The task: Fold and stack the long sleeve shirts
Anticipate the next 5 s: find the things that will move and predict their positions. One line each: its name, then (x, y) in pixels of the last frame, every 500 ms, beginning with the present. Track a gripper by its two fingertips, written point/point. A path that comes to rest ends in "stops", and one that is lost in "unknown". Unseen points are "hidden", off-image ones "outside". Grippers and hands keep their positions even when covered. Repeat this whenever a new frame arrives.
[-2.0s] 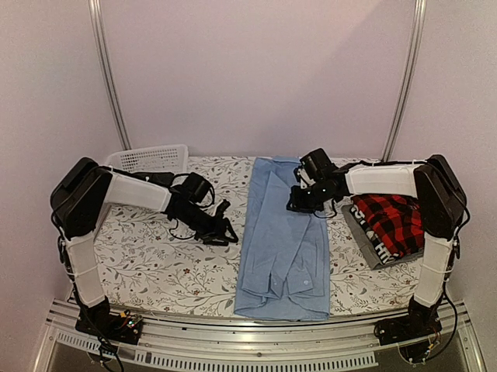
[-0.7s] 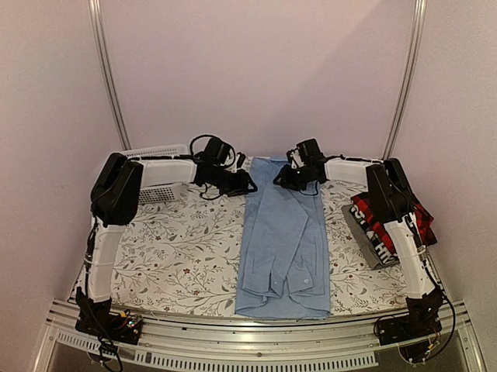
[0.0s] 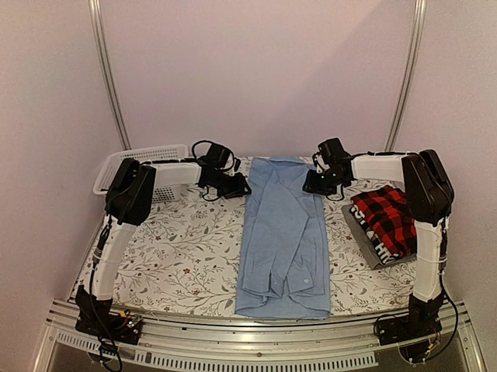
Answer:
light blue long sleeve shirt: (284, 244) (287, 246) (272, 263) (268, 263) (266, 262) (265, 262) (265, 261) (265, 260) (265, 258) (264, 242) (263, 239)
robot's left gripper: (243, 194)/(251, 192) (249, 201)/(249, 201) (229, 215)/(229, 215) (220, 192)/(223, 191) (239, 182)/(240, 181) (235, 178)/(238, 176) (229, 158)/(235, 155) (240, 193)/(247, 190) (245, 232)/(252, 229) (247, 213)/(254, 210) (241, 197)/(248, 194)
robot's right gripper: (304, 188)/(313, 190) (307, 197)/(317, 198) (289, 226)/(299, 227) (285, 173)/(290, 174) (284, 183)/(286, 183) (283, 179)/(287, 181) (285, 166)/(295, 172) (263, 199)/(275, 201) (263, 226)/(275, 228) (263, 207)/(274, 211) (269, 194)/(284, 198)

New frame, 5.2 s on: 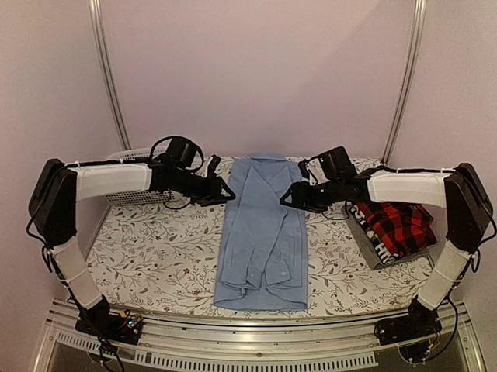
light blue long sleeve shirt: (263, 237) (263, 237) (263, 237) (263, 237) (263, 237) (263, 237) (263, 237) (263, 236) (263, 225) (263, 205) (261, 204)
robot's left gripper: (227, 201)/(235, 198) (218, 260)/(224, 258) (210, 272)/(217, 270) (208, 277)/(217, 275) (213, 281)/(223, 278) (220, 286)/(226, 285) (223, 287)/(224, 287) (225, 284)/(225, 284) (227, 263)/(227, 263) (237, 207)/(237, 207) (240, 214)/(240, 214)
robot's right gripper: (280, 203)/(295, 206) (282, 265)/(292, 266) (289, 305)/(301, 306) (298, 288)/(312, 291) (299, 287)/(310, 292) (297, 285)/(307, 290) (298, 285)/(304, 289) (299, 286)/(299, 286) (290, 261)/(290, 261) (288, 210)/(288, 210) (285, 217)/(285, 217)

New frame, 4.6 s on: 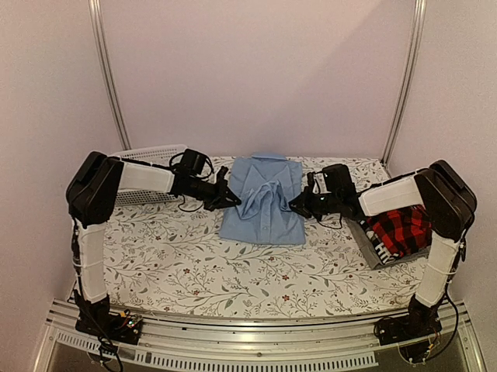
light blue long sleeve shirt: (263, 202) (260, 205) (255, 222) (256, 217) (258, 213) stops
robot's left gripper: (239, 203)/(239, 203) (237, 220)/(237, 220) (226, 227)/(226, 227) (226, 222)/(226, 222) (212, 216)/(224, 209) (224, 212)/(230, 210) (235, 209)/(238, 208) (227, 212)/(229, 211) (223, 212)/(226, 211) (217, 206)/(222, 204) (206, 235)/(213, 233)
robot's right gripper: (287, 206)/(287, 206) (282, 222)/(282, 222) (281, 228)/(281, 228) (284, 221)/(285, 221) (286, 205)/(298, 212) (274, 198)/(288, 200) (258, 205)/(269, 204) (261, 202)/(281, 200) (258, 209)/(264, 209) (248, 221)/(264, 219) (247, 217)/(268, 213)

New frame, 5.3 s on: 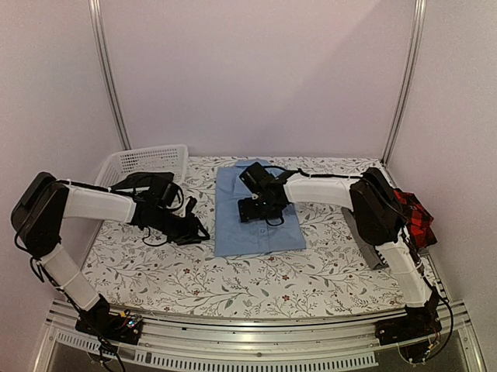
light blue long sleeve shirt: (257, 211) (259, 212) (259, 212) (259, 212) (259, 212) (259, 212) (259, 212) (258, 214) (255, 218) (252, 223) (252, 223)
robot's left gripper: (202, 241)/(209, 238) (199, 244)/(206, 241) (207, 255)/(215, 252) (209, 261)/(217, 259) (210, 263)/(218, 261) (212, 262)/(219, 259) (218, 258)/(223, 256) (220, 258)/(222, 258) (212, 262)/(212, 262) (202, 270)/(207, 270) (202, 272)/(207, 271)
robot's right gripper: (242, 218)/(265, 215) (251, 209)/(280, 207) (298, 244)/(313, 242) (297, 245)/(308, 245) (299, 253)/(307, 253) (302, 252)/(311, 252) (301, 254)/(308, 254) (301, 254)/(303, 254) (296, 266)/(296, 266) (291, 271)/(300, 270) (288, 270)/(295, 270)

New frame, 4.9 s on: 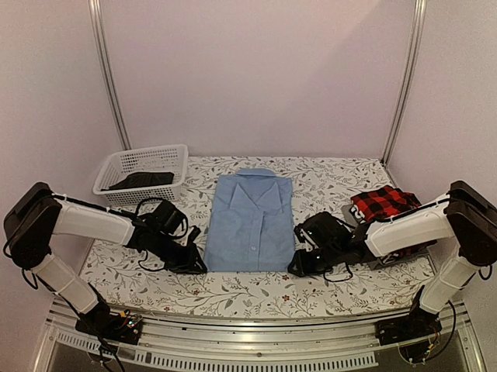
light blue long sleeve shirt: (252, 223) (251, 224) (251, 225) (250, 210) (254, 218) (254, 243) (255, 226) (245, 223) (246, 222) stops
robot's left gripper: (202, 272)/(207, 271) (206, 271)/(206, 271) (199, 259)/(199, 259) (218, 189)/(218, 189) (220, 220)/(220, 220) (211, 216)/(211, 216) (215, 202)/(215, 202) (206, 194)/(209, 194) (190, 191)/(203, 187) (188, 202)/(200, 198) (205, 198)/(214, 194)
robot's right gripper: (289, 271)/(296, 270) (290, 271)/(290, 271) (291, 260)/(291, 260) (286, 190)/(286, 190) (286, 218)/(286, 218) (294, 219)/(294, 219) (289, 205)/(289, 205) (287, 201)/(294, 202) (254, 188)/(272, 189) (237, 201)/(257, 200) (237, 197)/(260, 196)

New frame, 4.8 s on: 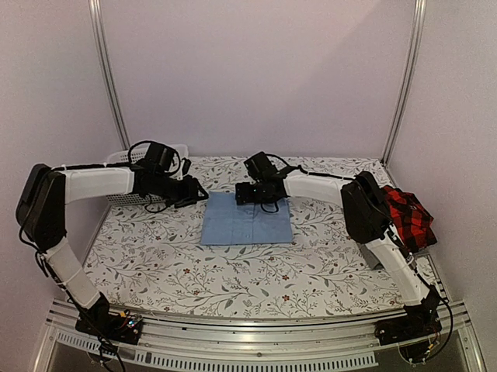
light blue long sleeve shirt: (247, 219) (247, 219) (247, 219) (247, 219) (247, 219) (247, 219) (247, 219) (247, 221) (246, 223) (245, 226) (238, 242)
robot's left gripper: (197, 201)/(208, 197) (216, 195)/(220, 193) (217, 202)/(220, 201) (214, 202)/(219, 200) (209, 191)/(218, 188) (197, 222)/(210, 218) (199, 229)/(212, 225) (201, 229)/(214, 225) (205, 224)/(215, 221) (207, 232)/(207, 232) (192, 249)/(200, 245)
robot's right gripper: (238, 197)/(259, 196) (248, 188)/(266, 188) (264, 190)/(272, 191) (271, 193)/(280, 195) (279, 182)/(296, 185) (280, 208)/(298, 210) (279, 218)/(296, 221) (278, 219)/(295, 223) (284, 224)/(291, 225) (281, 238)/(284, 238) (278, 245)/(287, 246)

